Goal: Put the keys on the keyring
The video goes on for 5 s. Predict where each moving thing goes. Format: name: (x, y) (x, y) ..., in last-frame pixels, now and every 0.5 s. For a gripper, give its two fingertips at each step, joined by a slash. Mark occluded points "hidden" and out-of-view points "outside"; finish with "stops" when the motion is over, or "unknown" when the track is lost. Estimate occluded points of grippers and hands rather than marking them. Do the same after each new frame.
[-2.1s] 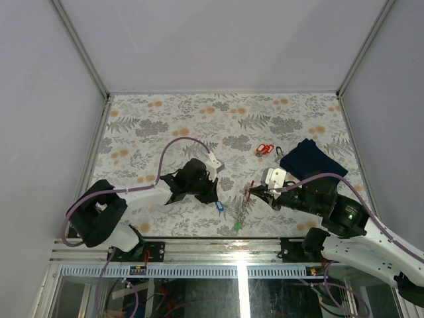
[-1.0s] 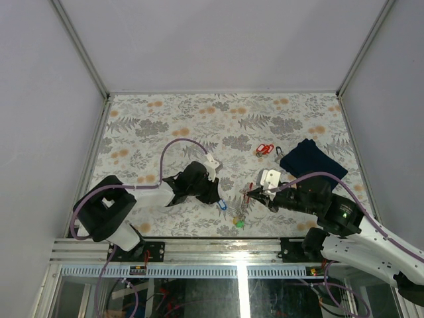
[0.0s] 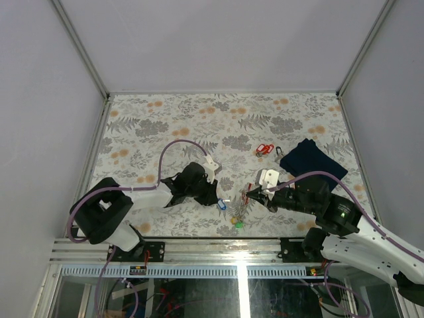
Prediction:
red-handled keyring holder with tags: (244, 203) (242, 203) (240, 201) (231, 204) (220, 196) (219, 199) (220, 195) (221, 196) (219, 204) (220, 195) (222, 192)
key with blue tag: (222, 203) (221, 203) (224, 179) (213, 170) (207, 171) (212, 174) (215, 180) stops
robot's left gripper: (216, 199)/(218, 200) (216, 200)/(217, 201) (218, 177)/(218, 177) (211, 166)/(211, 166) (208, 173)/(209, 174) (212, 176)/(212, 176) (215, 182)/(215, 182) (216, 184)/(216, 184) stops
robot's right gripper: (246, 194)/(246, 194) (245, 196)/(245, 196) (242, 191)/(242, 191) (233, 194)/(233, 194) (225, 182)/(225, 182) (222, 189)/(222, 189) (221, 187)/(221, 187) (221, 187)/(221, 187) (221, 187)/(221, 187) (222, 185)/(222, 185) (223, 182)/(223, 182)

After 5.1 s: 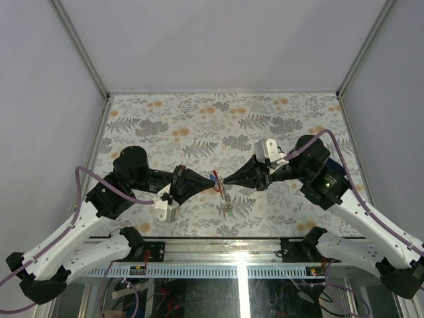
red-handled keyring holder with tags: (223, 191) (221, 189) (222, 185) (224, 190) (224, 186) (226, 180) (227, 179) (224, 187) (218, 186) (211, 185) (208, 184)
key with blue tag: (214, 180) (216, 177) (221, 177) (223, 177) (225, 174) (224, 173) (225, 176) (220, 178) (215, 179) (209, 179) hidden
robot's left gripper: (216, 186)/(216, 186) (217, 183)/(217, 185) (213, 165)/(214, 173) (210, 151)/(213, 160) (220, 156)/(221, 162) (224, 162)/(225, 166) (226, 166)/(226, 166) (224, 169)/(224, 169) (214, 167)/(214, 167) (207, 173)/(207, 174) (206, 174)/(206, 174)
robot's right gripper: (224, 180)/(224, 180) (221, 175)/(221, 175) (226, 172)/(226, 172) (227, 166)/(227, 166) (228, 162)/(228, 162) (228, 164)/(228, 164) (228, 165)/(228, 165) (234, 172)/(234, 165) (229, 178)/(230, 167) (215, 175)/(216, 165) (210, 174)/(211, 166)

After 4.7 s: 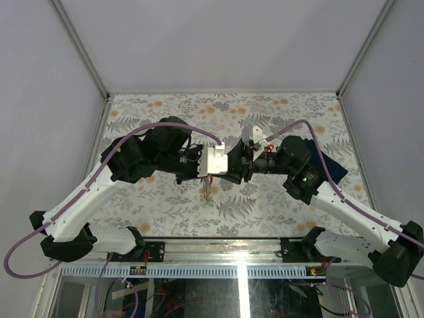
red-handled keyring holder with tags: (208, 184) (207, 184) (208, 187) (212, 192) (216, 193) (222, 195) (223, 192) (225, 190) (228, 180) (234, 177) (230, 184)
key with blue tag: (206, 180) hidden hidden (207, 182) (213, 184) (217, 186) (218, 187) (220, 180) (221, 172) (226, 170) (225, 175)
robot's left gripper: (206, 173)/(206, 174) (206, 174)/(206, 174) (205, 174)/(205, 174) (202, 169)/(203, 178) (211, 173)/(212, 181) (218, 177)/(218, 182) (220, 182)/(220, 182) (220, 179)/(220, 179) (220, 163)/(222, 171) (214, 156)/(218, 163) (220, 164)/(223, 179)
robot's right gripper: (212, 173)/(212, 164) (209, 175)/(209, 168) (205, 176)/(205, 176) (214, 178)/(214, 178) (218, 180)/(218, 180) (222, 182)/(222, 182) (223, 182)/(223, 182) (224, 174)/(224, 174) (226, 163)/(226, 163) (235, 163)/(235, 163) (231, 168)/(231, 168)

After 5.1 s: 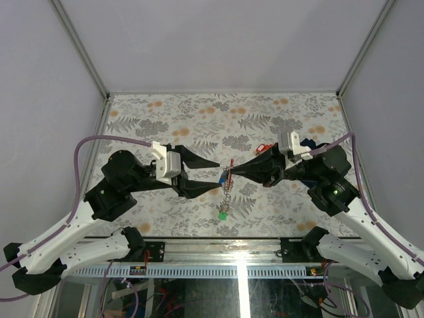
red-handled keyring holder with tags: (228, 186) (228, 187) (230, 188) (233, 189) (232, 187) (227, 189) (223, 191) (219, 192) (216, 196) (215, 195) (219, 197)
key with blue tag: (224, 176) (226, 178) (227, 180) (228, 182) (229, 182) (222, 183) (215, 184) (210, 186) (212, 190) (213, 191) (213, 193)
robot's left gripper: (221, 167)/(223, 183) (226, 167)/(227, 182) (231, 172)/(232, 178) (233, 175)/(233, 175) (235, 172)/(235, 172) (226, 169)/(226, 170) (219, 176)/(219, 177) (212, 180)/(212, 180) (216, 185)/(216, 185) (216, 187)/(216, 188) (217, 188)/(217, 189)
robot's right gripper: (231, 170)/(231, 170) (232, 174)/(232, 174) (232, 175)/(232, 175) (233, 174)/(233, 174) (235, 176)/(235, 170) (238, 178)/(238, 167) (239, 180)/(240, 171) (243, 180)/(245, 171) (233, 187)/(234, 178) (224, 189)/(224, 180) (221, 190)/(220, 183)

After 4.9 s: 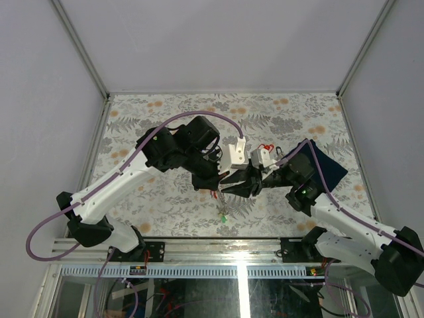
red-handled keyring holder with tags: (219, 197) (223, 198) (216, 197) (225, 196) (226, 191) (225, 192) (224, 190) (220, 190) (215, 192) (213, 195) (212, 195)
key with blue tag: (213, 193) (213, 193) (212, 194) (220, 188) (222, 185) (222, 186) (221, 184) (219, 183) (216, 183) (212, 185) (208, 188)
robot's left gripper: (217, 188)/(217, 189) (217, 188)/(217, 189) (215, 183)/(216, 187) (211, 179)/(212, 189) (224, 172)/(225, 179) (229, 176)/(229, 179) (229, 177)/(229, 177) (220, 180)/(220, 180) (207, 181)/(207, 181) stops
robot's right gripper: (221, 190)/(220, 183) (219, 187)/(219, 185) (219, 184)/(219, 184) (224, 179)/(224, 179) (227, 174)/(227, 174) (229, 175)/(229, 175) (231, 178)/(230, 172) (231, 177)/(232, 169) (228, 184)/(228, 176) (217, 185)/(217, 175) (213, 185)/(212, 177)

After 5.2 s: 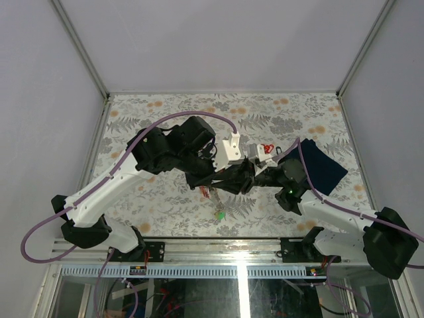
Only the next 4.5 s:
red-handled keyring holder with tags: (212, 195) (213, 197) (217, 185) (227, 183) (230, 186) (230, 186) (230, 182) (225, 181) (219, 183) (212, 169)
key with blue tag: (207, 190) (207, 189) (215, 176) (224, 176) (227, 178) (228, 178) (227, 177) (223, 176) (217, 178) (207, 162)
robot's left gripper: (210, 183)/(210, 184) (209, 184)/(209, 184) (205, 173)/(207, 179) (217, 165)/(219, 172) (231, 168)/(232, 174) (233, 170)/(233, 170) (230, 164)/(230, 164) (229, 166)/(229, 166) (222, 170)/(222, 170) (209, 149)/(209, 149)
robot's right gripper: (211, 184)/(211, 178) (210, 183)/(210, 183) (220, 171)/(220, 171) (231, 165)/(231, 165) (233, 167)/(233, 167) (235, 169)/(235, 169) (243, 167)/(245, 157) (249, 156)/(255, 147) (254, 152)/(263, 144) (255, 154)/(266, 146)

